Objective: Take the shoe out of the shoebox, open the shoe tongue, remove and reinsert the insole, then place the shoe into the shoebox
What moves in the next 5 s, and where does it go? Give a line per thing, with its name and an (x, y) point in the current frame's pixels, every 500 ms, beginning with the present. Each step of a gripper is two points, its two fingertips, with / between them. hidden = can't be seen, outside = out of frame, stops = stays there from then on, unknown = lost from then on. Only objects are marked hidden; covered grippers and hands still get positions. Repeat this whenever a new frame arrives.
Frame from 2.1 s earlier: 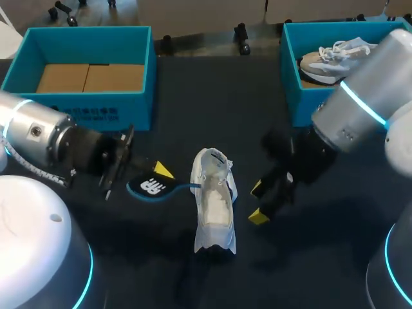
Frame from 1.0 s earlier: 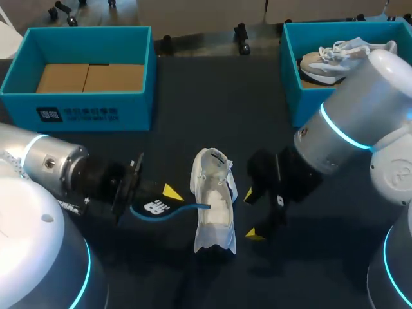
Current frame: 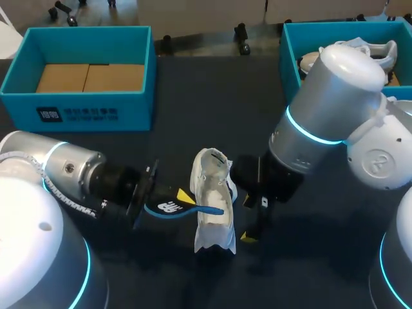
black insole with blue edge: (181, 207) (181, 207) (182, 213) (187, 225) (190, 226) (189, 221) (189, 223) (190, 224) (191, 223) (193, 221) (193, 224)
robot's left gripper: (194, 207)/(194, 209) (194, 206)/(194, 209) (197, 209)/(196, 211) (201, 219)/(201, 221) (203, 217)/(203, 220) (201, 213)/(201, 216) stops

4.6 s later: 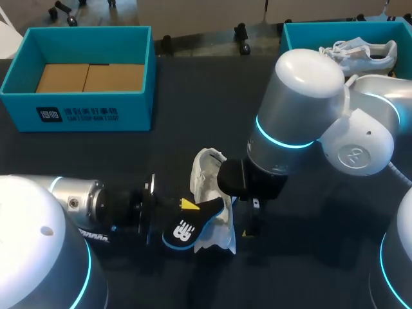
black insole with blue edge: (193, 221) (192, 225) (194, 228) (196, 226) (198, 224) (198, 223) (203, 222) (205, 222) (206, 220) (210, 217) (212, 214)
robot's left gripper: (199, 211)/(198, 214) (200, 216)/(200, 219) (203, 218)/(202, 221) (208, 219)/(207, 221) (209, 215)/(209, 217) (207, 215)/(207, 218) (211, 214)/(211, 216) (212, 214)/(211, 216) (212, 214)/(212, 216) (213, 211)/(213, 214) (213, 210)/(213, 213)

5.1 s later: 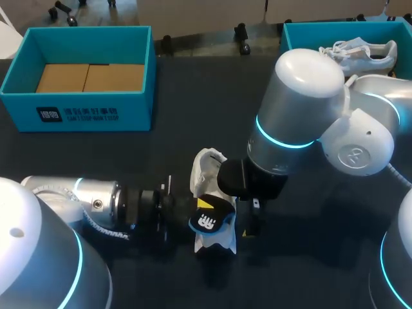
robot's left gripper: (213, 210)/(213, 212) (214, 209)/(214, 212) (215, 210)/(215, 214) (217, 210)/(217, 216) (223, 210)/(223, 215) (226, 212)/(226, 215) (225, 212)/(224, 215) (225, 212)/(225, 215) (223, 209)/(223, 212) (224, 209)/(224, 211) (224, 207)/(224, 209)

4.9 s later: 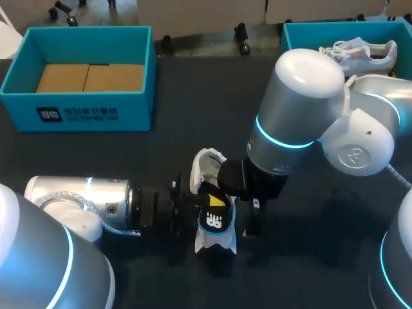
robot's left gripper: (224, 206)/(224, 209) (224, 209)/(224, 211) (223, 207)/(222, 217) (222, 212)/(222, 215) (223, 213)/(222, 215) (226, 209)/(225, 211) (223, 210)/(222, 216) (221, 216)/(220, 218) (222, 215)/(222, 217) (226, 212)/(225, 217) (222, 214)/(222, 217)

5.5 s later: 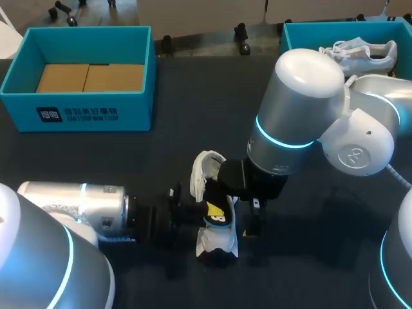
robot's left gripper: (222, 215)/(221, 217) (225, 212)/(225, 214) (224, 210)/(223, 217) (221, 216)/(221, 219) (226, 212)/(226, 214) (223, 211)/(222, 219) (215, 214)/(214, 220) (221, 216)/(221, 218) (220, 210)/(216, 221) (206, 210)/(201, 222) (187, 208)/(186, 209)

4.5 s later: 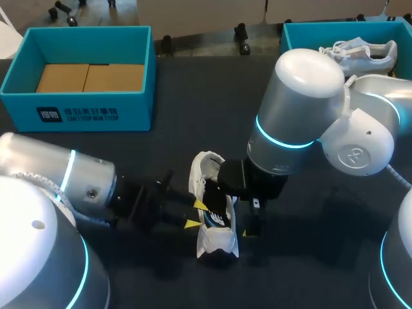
robot's left gripper: (206, 210)/(201, 222) (187, 208)/(186, 209) (176, 200)/(176, 200) (175, 199)/(175, 199) (180, 207)/(180, 207) (185, 206)/(184, 206) (190, 211)/(190, 211) (196, 219)/(196, 219) (203, 220)/(202, 220) (206, 224)/(205, 224) (208, 221)/(207, 220)
robot's right gripper: (248, 235)/(244, 202) (254, 234)/(250, 202) (290, 229)/(279, 197) (309, 228)/(295, 195) (334, 229)/(317, 196) (339, 233)/(322, 198) stops

